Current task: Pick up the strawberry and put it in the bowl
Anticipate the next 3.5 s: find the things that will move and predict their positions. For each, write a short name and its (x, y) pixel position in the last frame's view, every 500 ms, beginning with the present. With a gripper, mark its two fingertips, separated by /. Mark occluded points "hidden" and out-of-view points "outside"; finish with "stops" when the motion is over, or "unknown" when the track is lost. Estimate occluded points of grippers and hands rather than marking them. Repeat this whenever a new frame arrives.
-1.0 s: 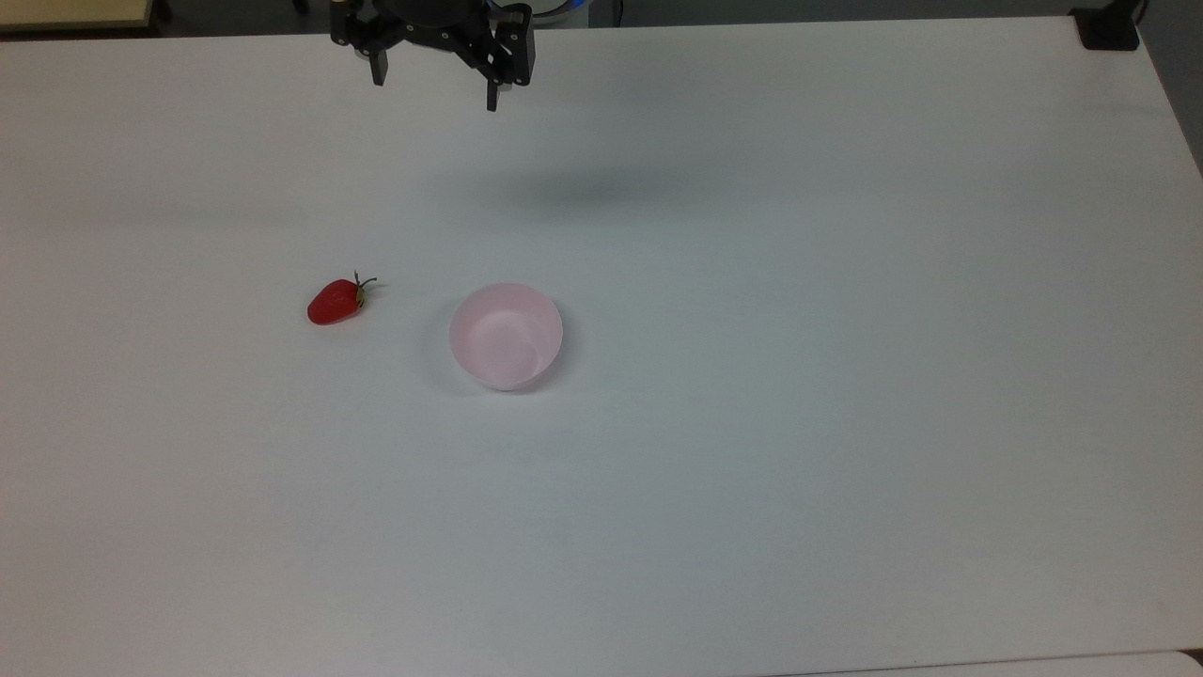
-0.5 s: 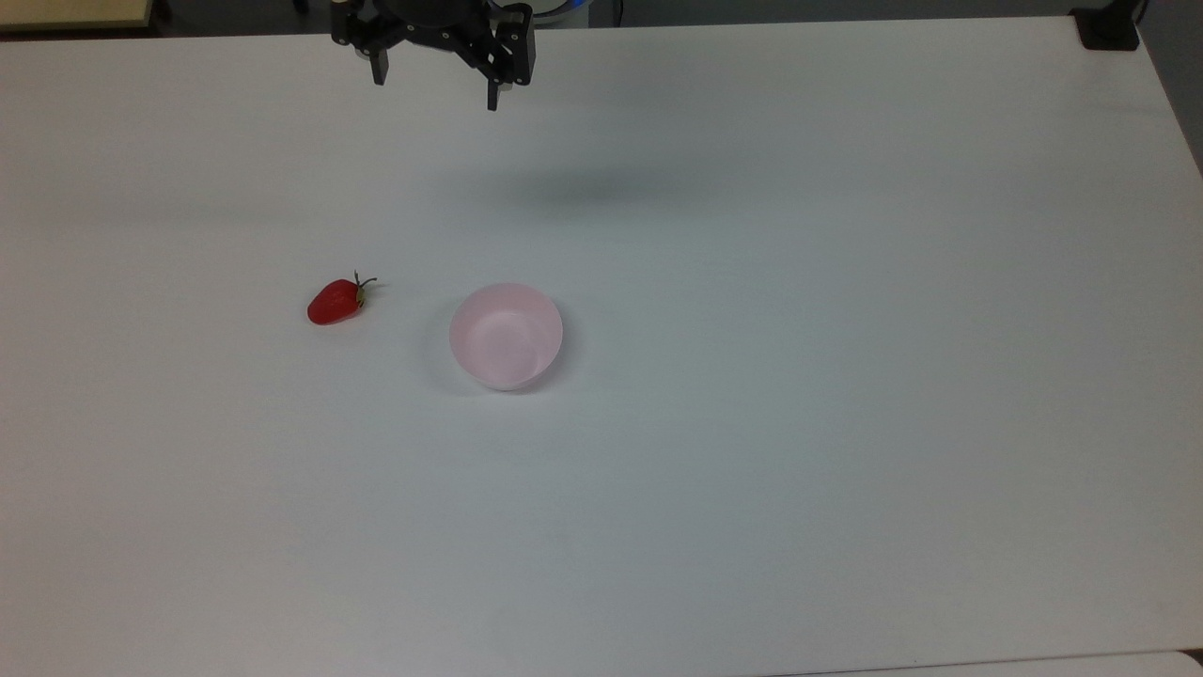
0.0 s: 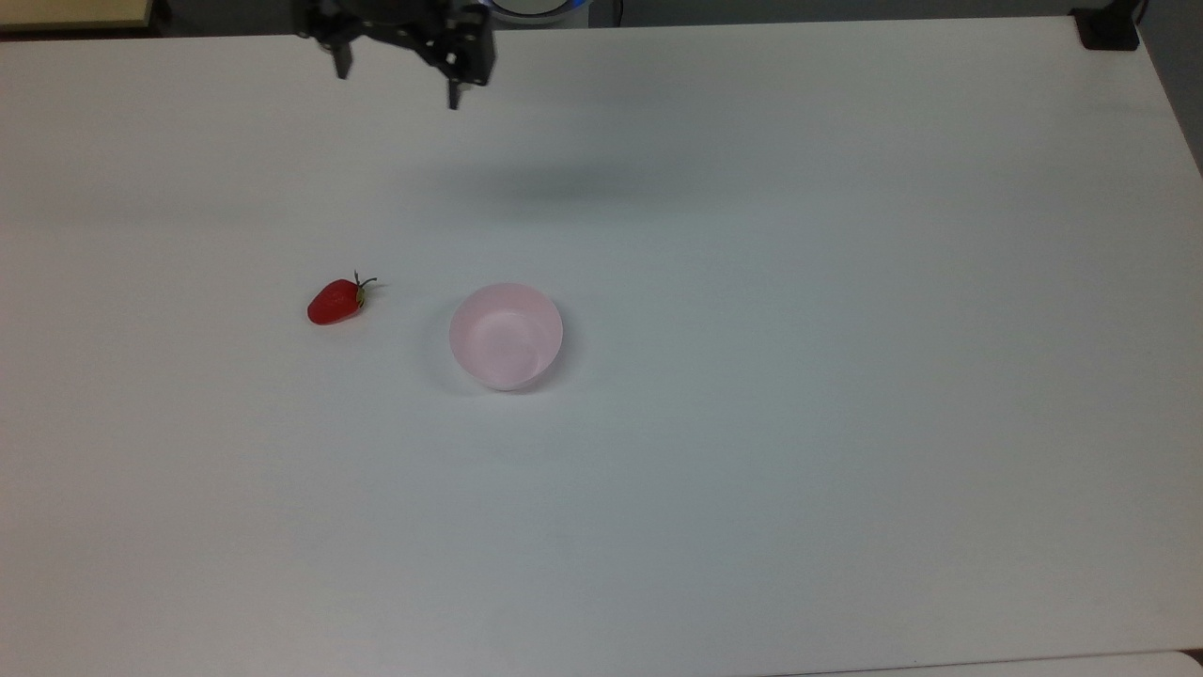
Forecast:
red strawberry: (336, 301) (336, 301) (336, 301) (335, 304) (372, 307) (443, 307) (523, 352) (525, 355)
gripper: (349, 74)/(449, 101) (267, 140)/(351, 181) (278, 246)/(334, 294) (313, 279)/(357, 323) (326, 300)/(350, 325) (439, 300)/(471, 321) (464, 273)/(535, 310) (473, 147)/(567, 168)

